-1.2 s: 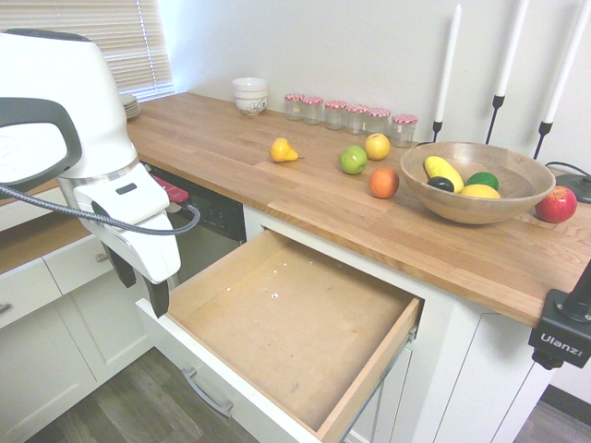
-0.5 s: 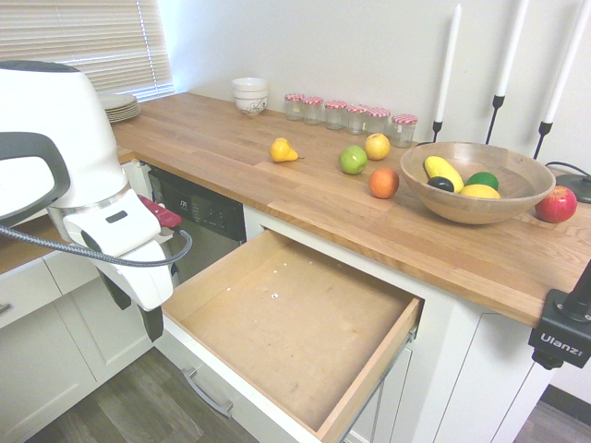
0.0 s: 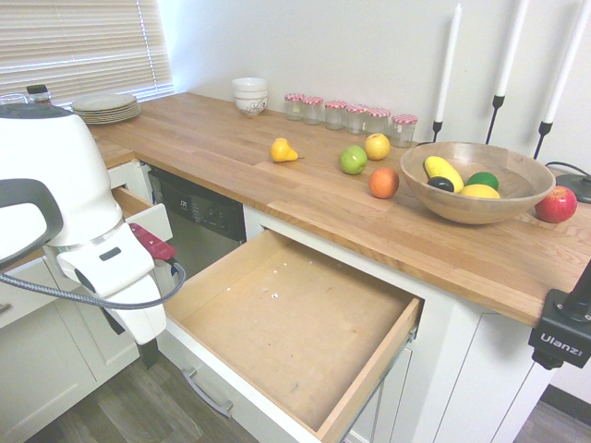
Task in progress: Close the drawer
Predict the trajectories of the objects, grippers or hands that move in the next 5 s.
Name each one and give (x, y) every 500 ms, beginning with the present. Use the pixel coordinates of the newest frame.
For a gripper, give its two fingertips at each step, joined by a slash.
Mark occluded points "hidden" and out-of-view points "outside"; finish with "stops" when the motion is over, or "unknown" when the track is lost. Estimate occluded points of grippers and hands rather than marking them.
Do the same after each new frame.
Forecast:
wooden drawer with white front: (279, 338) (279, 338) (279, 338) (279, 338) (279, 338) (279, 338) (279, 338) (279, 338) (279, 337) (287, 333) (297, 325)
gripper: (152, 361)/(124, 333) (166, 410)/(140, 379) outside/(147, 412) outside/(156, 415) outside/(166, 421) outside/(171, 424) (186, 436)/(178, 428) (183, 432)/(183, 431) (193, 415)/(193, 415) (207, 399)/(207, 399) (224, 384)/(224, 384)

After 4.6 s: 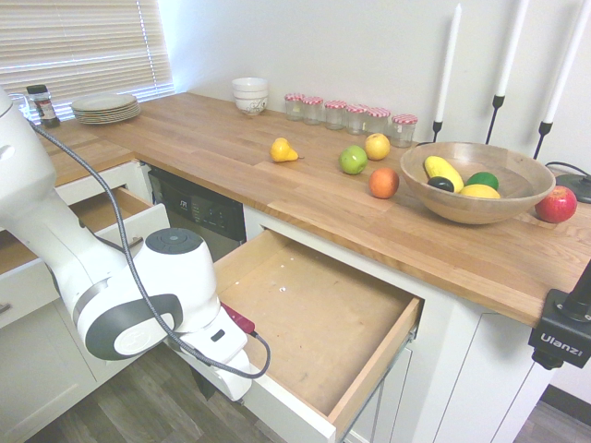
wooden drawer with white front: (289, 331) (299, 324) (308, 316) (317, 308) (324, 301) (329, 296) (332, 292) (335, 289) stops
gripper: (210, 394)/(210, 394) (227, 381)/(227, 381) (245, 367)/(245, 367) (262, 351)/(262, 351) (279, 342)/(279, 342) (288, 328)/(288, 328) (297, 319)/(297, 319) (307, 311)/(307, 311) (308, 311)/(308, 311) (308, 311)/(308, 311) (304, 312)/(295, 307)

